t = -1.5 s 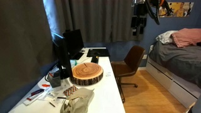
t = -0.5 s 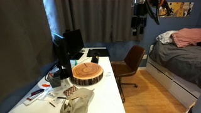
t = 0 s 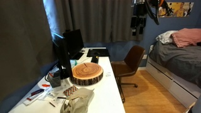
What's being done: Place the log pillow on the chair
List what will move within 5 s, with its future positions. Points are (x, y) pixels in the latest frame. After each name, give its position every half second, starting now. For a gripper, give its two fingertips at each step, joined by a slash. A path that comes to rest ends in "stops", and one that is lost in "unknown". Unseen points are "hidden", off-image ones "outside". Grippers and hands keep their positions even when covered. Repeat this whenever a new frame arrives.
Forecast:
gripper: (141, 34)/(135, 35) (126, 38)/(120, 40) (116, 45)/(110, 46) (112, 51)/(106, 52) (108, 58)/(102, 58) (108, 57)/(102, 57) (107, 62)/(102, 63) (104, 66)/(99, 66) (102, 68)/(97, 68) (101, 68)/(98, 68) (100, 67)/(100, 67)

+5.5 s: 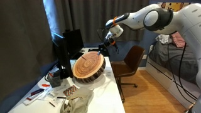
round log pillow: (89, 67) (90, 52) (94, 48) (94, 48) (102, 40) (113, 41) (119, 46) (121, 49) (122, 52) (123, 59) (121, 66)
gripper: (99, 56)/(99, 55) (103, 45)/(103, 44) (107, 45)/(107, 45) (107, 45)/(107, 45) (115, 39)/(115, 38) (122, 42)/(122, 41) (126, 46)/(126, 46) (127, 48)/(127, 47) (128, 52)/(128, 52) (128, 57)/(128, 57) (127, 59)/(127, 57)

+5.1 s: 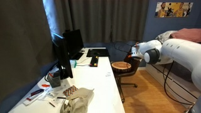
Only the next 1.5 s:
gripper: (127, 59)/(127, 57) (131, 61)/(129, 56) (134, 56)/(130, 52) (130, 55)/(126, 52)

